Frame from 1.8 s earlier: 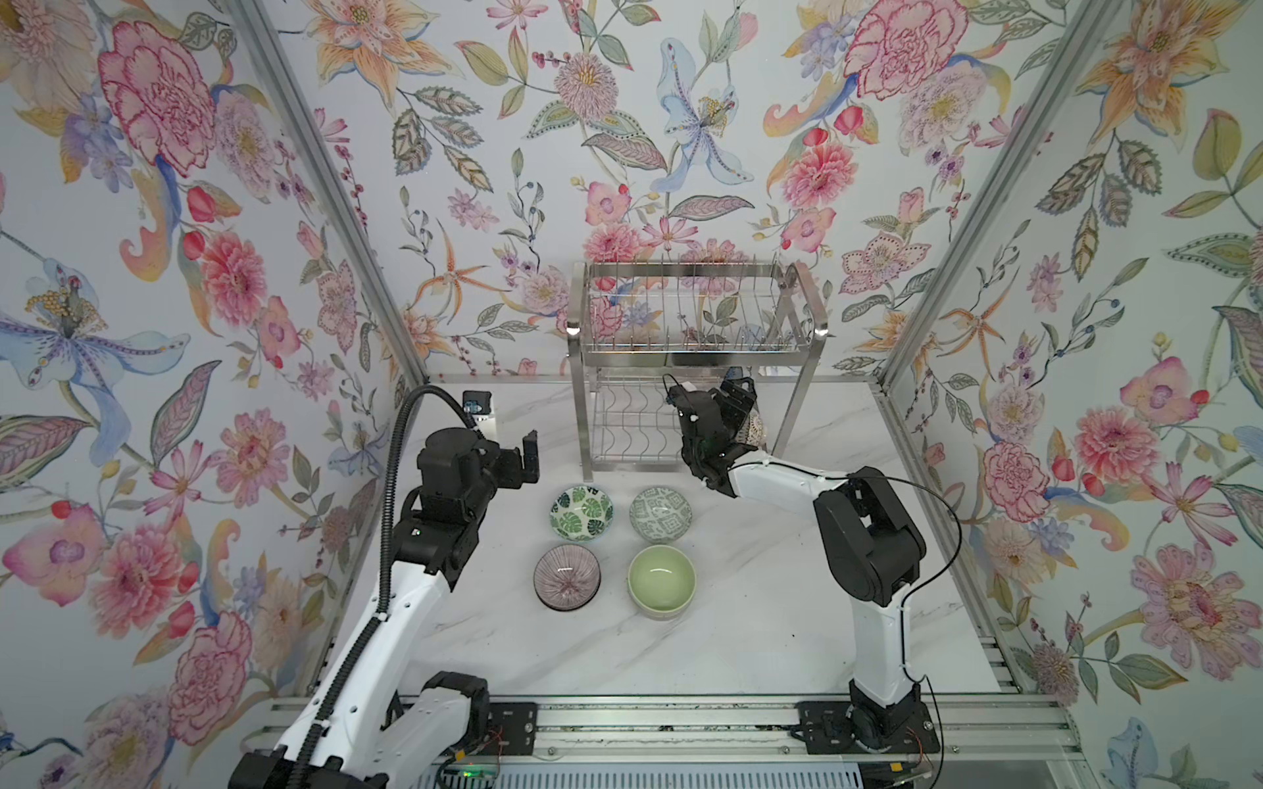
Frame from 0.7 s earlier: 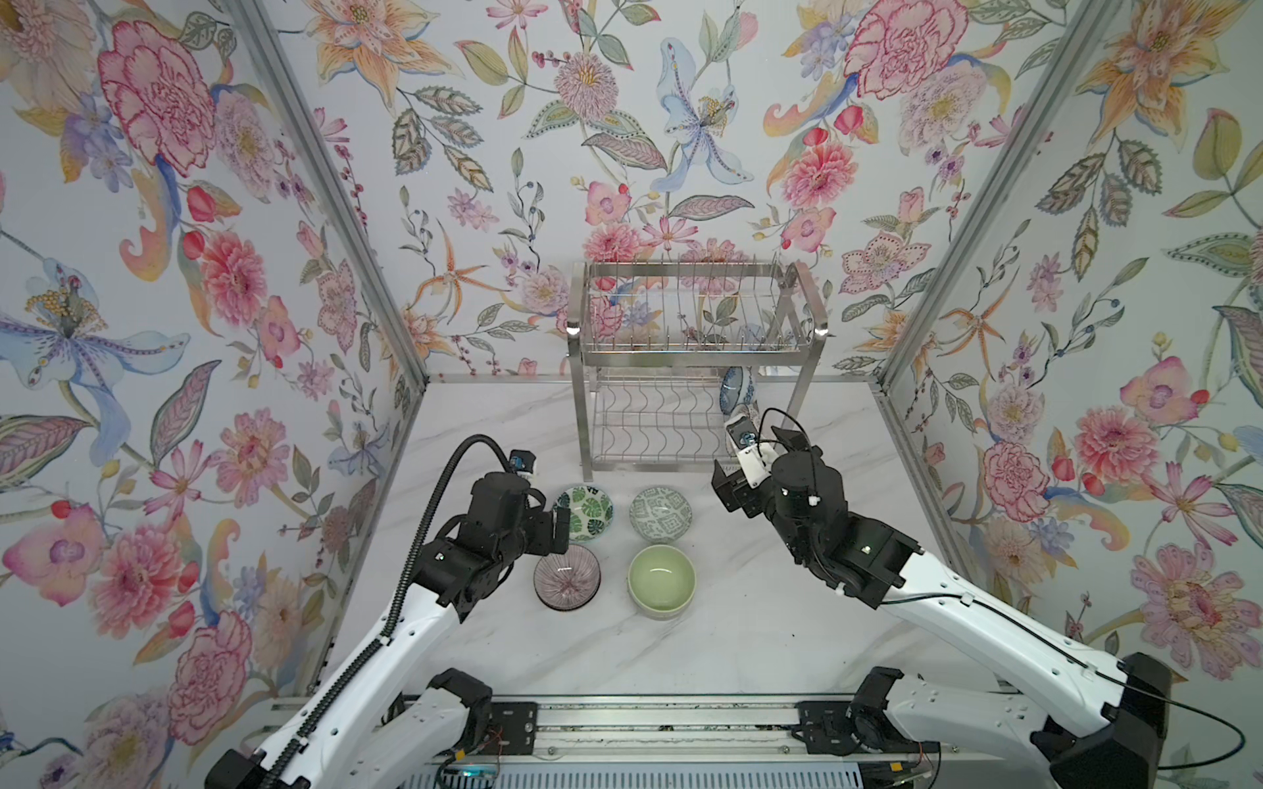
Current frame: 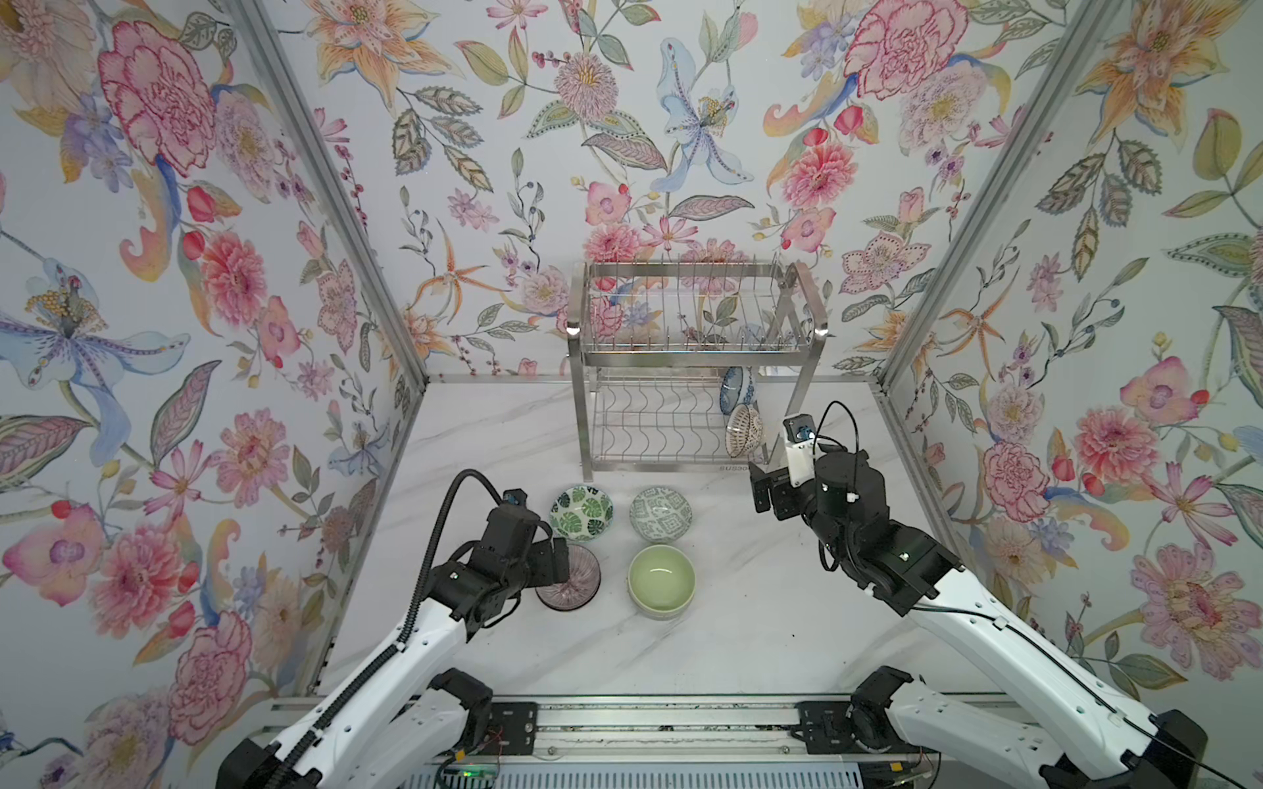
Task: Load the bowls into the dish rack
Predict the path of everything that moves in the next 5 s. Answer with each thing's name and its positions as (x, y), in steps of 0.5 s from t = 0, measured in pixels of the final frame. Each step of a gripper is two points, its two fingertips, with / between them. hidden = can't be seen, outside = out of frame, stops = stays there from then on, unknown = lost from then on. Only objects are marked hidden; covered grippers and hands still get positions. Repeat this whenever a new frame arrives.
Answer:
pink striped bowl: (566, 576) (566, 576) (569, 575) (570, 574) (570, 574) (571, 574) (571, 574) (572, 574) (575, 529) (619, 475) (648, 455)
robot's left gripper: (518, 557)/(568, 552) (527, 579)/(562, 574) (535, 581)/(543, 580) (536, 574)/(539, 573) (534, 573)/(541, 573) (534, 575)/(548, 574) (541, 574)/(544, 573) (539, 569)/(543, 569) (536, 527)/(540, 527) (585, 464)/(589, 464) (631, 431)/(635, 432)
robot's right gripper: (752, 464)/(809, 446) (755, 463)/(810, 448) (755, 463)/(809, 448) (755, 461)/(808, 447) (755, 459)/(808, 445) (757, 459)/(811, 446) (759, 460)/(812, 448) (759, 460)/(812, 448) (757, 460)/(810, 448) (727, 440)/(775, 424) (682, 442)/(722, 434)

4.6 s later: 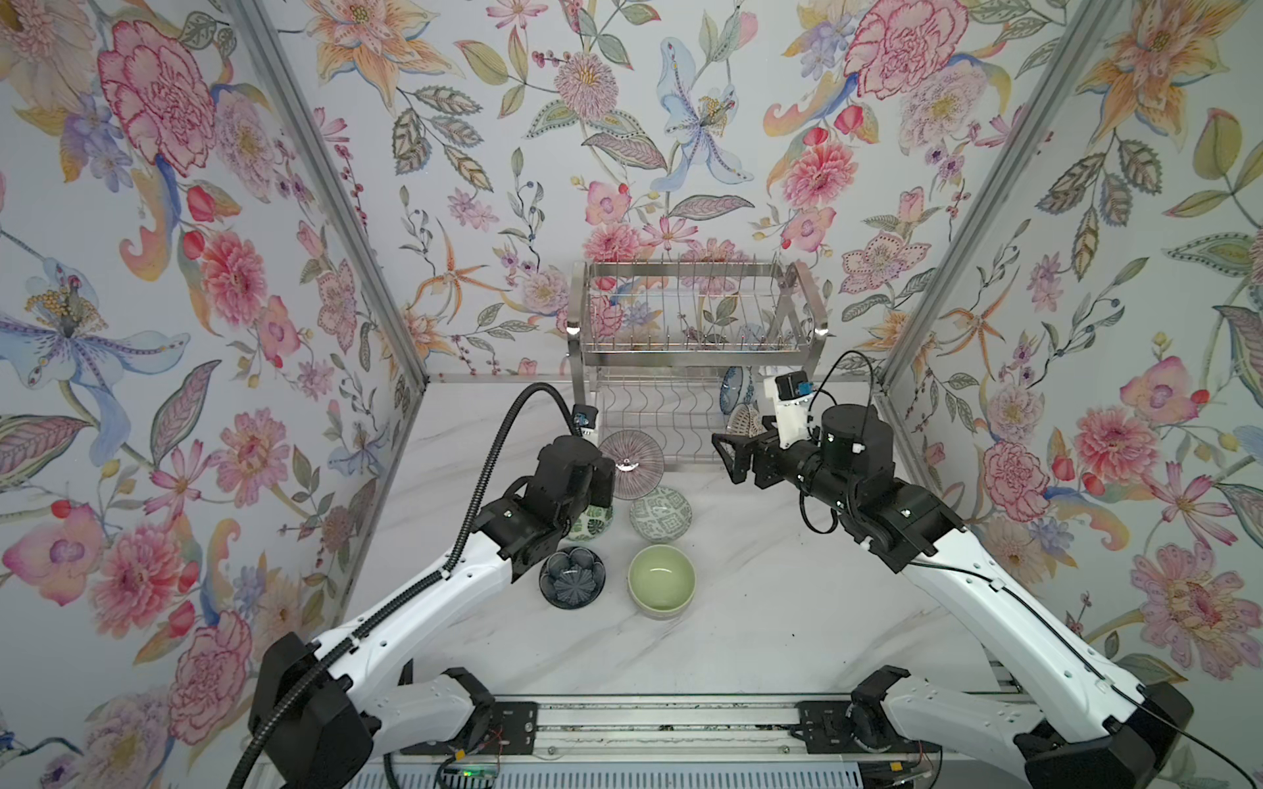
pink striped bowl: (629, 464) (653, 453) (677, 442) (697, 446) (703, 479) hidden (691, 418) (693, 404) (694, 394) (701, 392) (707, 389)
robot's left gripper: (599, 454)/(602, 455) (636, 427)/(640, 428) (651, 422)/(655, 422) (632, 407)/(681, 420) (513, 394)/(575, 400) (491, 420)/(550, 424) (484, 423)/(544, 427) stops
robot's right gripper: (713, 438)/(760, 421) (681, 440)/(718, 434) (706, 428)/(710, 427) (720, 439)/(722, 438) (726, 454)/(727, 452) (703, 414)/(704, 412) (691, 395)/(691, 394) (691, 380)/(691, 379) (690, 369)/(691, 367) (708, 355)/(709, 354) (709, 366)/(709, 365)

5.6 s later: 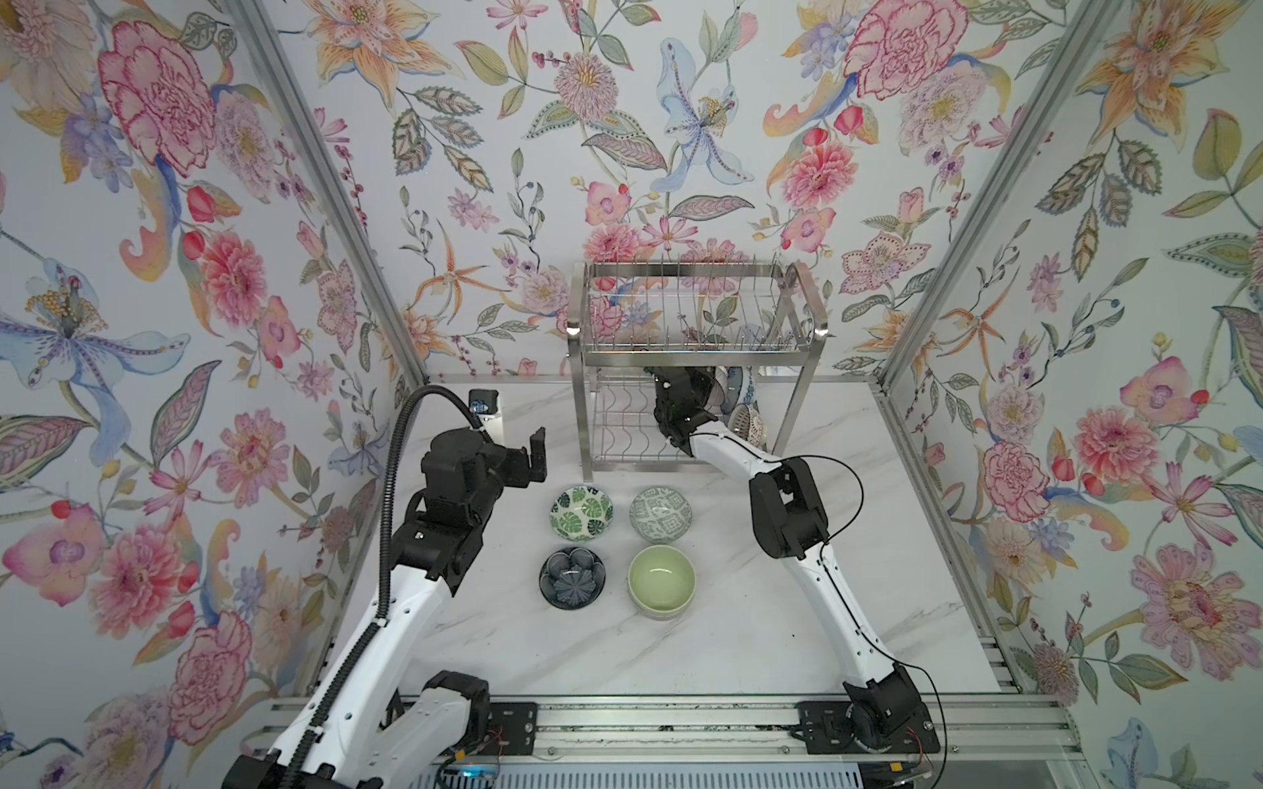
robot's left gripper: (484, 426)/(543, 431) (486, 426)/(544, 432) (486, 428)/(544, 434) (486, 428)/(544, 433) (487, 428)/(545, 434) (489, 428)/(546, 434) (489, 430)/(546, 436) (489, 434)/(546, 440) (511, 450)/(566, 460) (572, 468)/(623, 486) (599, 520)/(644, 547)
robot's right gripper: (712, 365)/(712, 364) (709, 366)/(710, 364) (703, 368)/(704, 365) (699, 371)/(700, 366) (693, 373)/(696, 367) (689, 383)/(697, 362) (679, 378)/(695, 344) (674, 413)/(695, 376) (676, 446)/(704, 407) (699, 456)/(748, 422) (735, 456)/(790, 430)

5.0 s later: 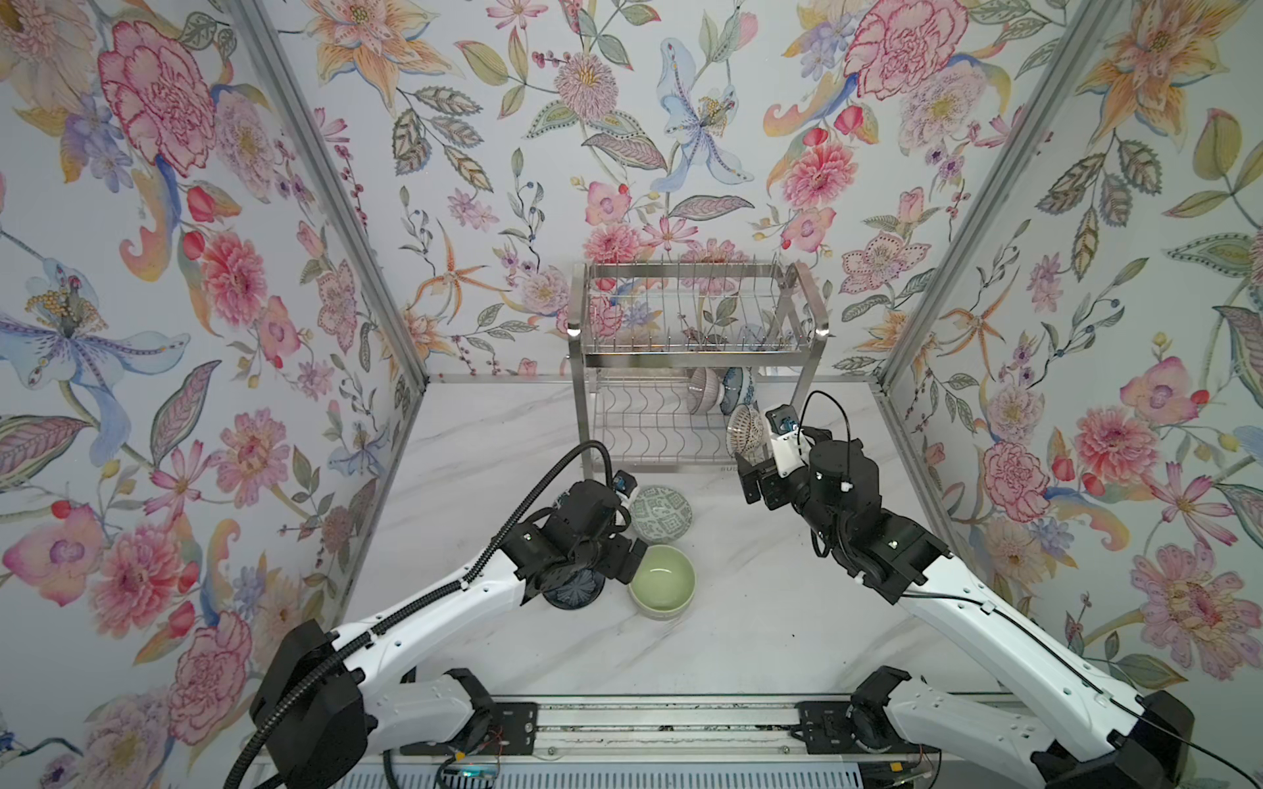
plain light green bowl: (661, 578) (661, 578) (661, 578) (660, 579) (663, 554) (670, 503) (676, 451) (684, 448) (693, 449) (697, 454) (705, 462)
robot's left gripper: (600, 524)/(644, 551) (616, 553)/(643, 570) (626, 562)/(641, 571) (637, 563)/(640, 564) (633, 548)/(636, 549) (640, 483)/(643, 484) (643, 436)/(646, 437) (652, 436)/(655, 437) (660, 436)/(663, 437) (601, 413)/(658, 431) (513, 426)/(575, 435)
robot's right gripper: (738, 455)/(792, 431) (744, 457)/(799, 438) (749, 455)/(804, 437) (750, 460)/(805, 442) (752, 459)/(807, 442) (741, 461)/(793, 442) (697, 462)/(746, 447) (700, 444)/(726, 441) (713, 442)/(718, 441) (722, 433)/(726, 431) (724, 426)/(726, 423)

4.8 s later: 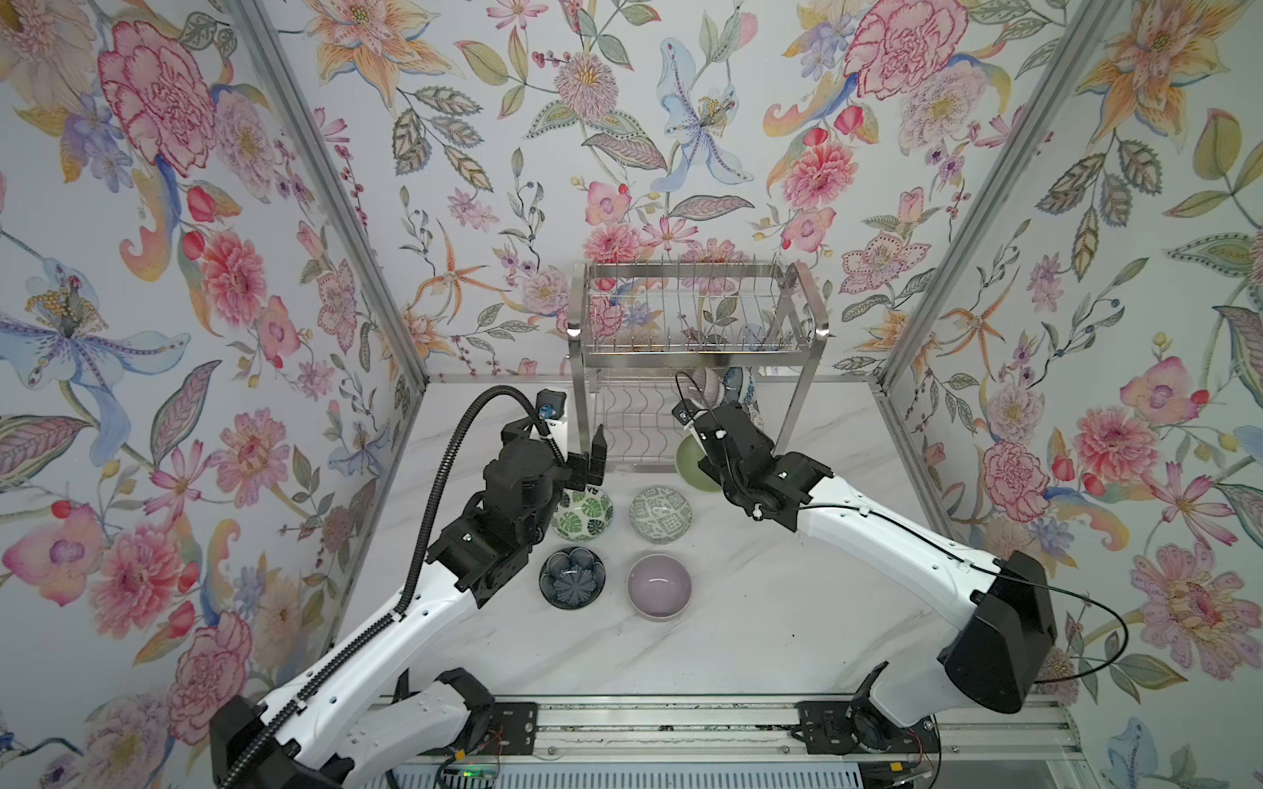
plain light green bowl: (705, 462) hidden (718, 420) stops
robot's left gripper: (539, 416)/(601, 428) (480, 435)/(542, 439) (471, 445)/(531, 447) stops
robot's right gripper: (727, 434)/(730, 431) (725, 416)/(726, 413) (728, 397)/(730, 394) (724, 395)/(725, 392) (719, 397)/(720, 394) (725, 398)/(726, 395) (726, 398)/(727, 395) (723, 398)/(724, 396) stops

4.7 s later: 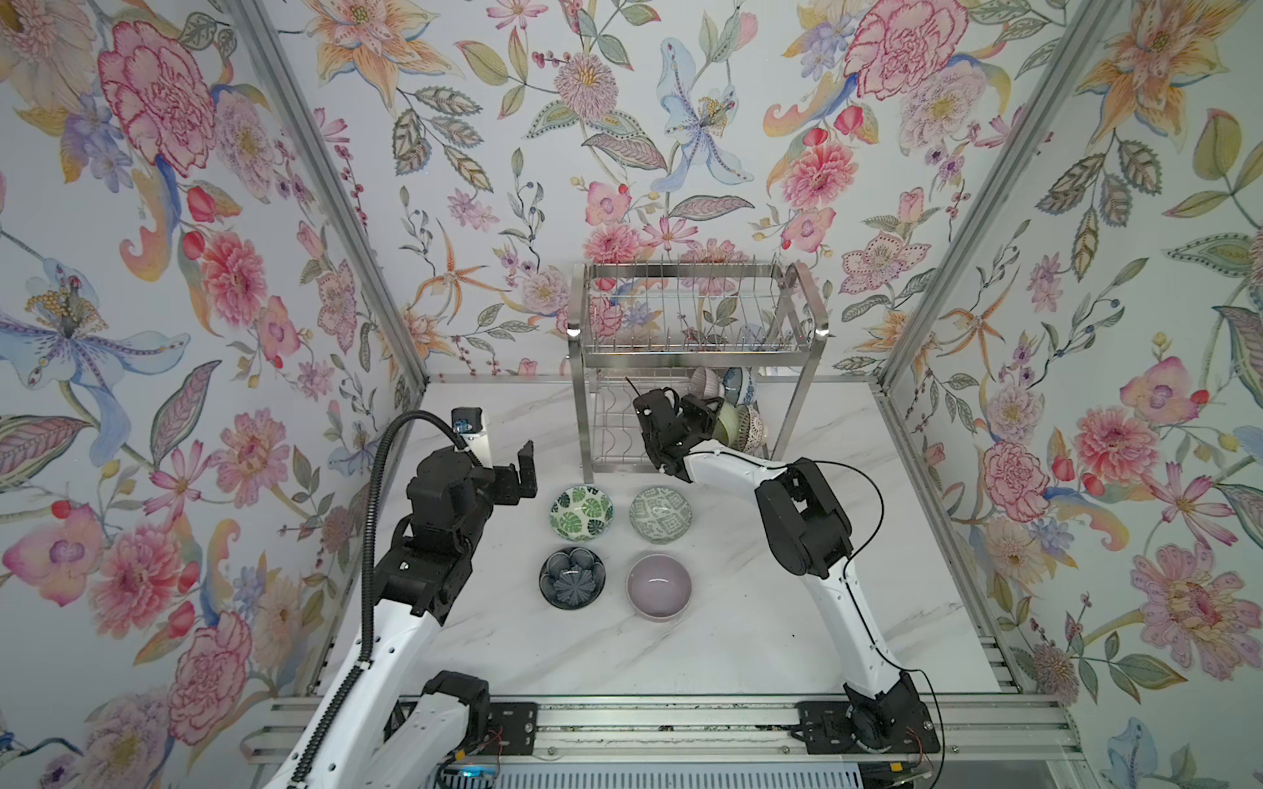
robot's left gripper: (470, 443)/(531, 445) (471, 442)/(532, 444) (472, 442)/(532, 444) (474, 442)/(534, 445) (475, 442)/(535, 444) (476, 442)/(536, 444) (479, 445)/(537, 446) (482, 453)/(539, 455) (490, 471)/(545, 474) (499, 480)/(554, 484) (507, 486)/(560, 491)
robot's right gripper: (718, 404)/(719, 402) (716, 404)/(716, 401) (703, 408)/(704, 404) (695, 412)/(696, 404) (699, 411)/(700, 401) (703, 422)/(706, 397) (691, 416)/(701, 379) (657, 441)/(673, 400) (661, 467)/(700, 427) (733, 458)/(791, 441) (740, 459)/(799, 448)

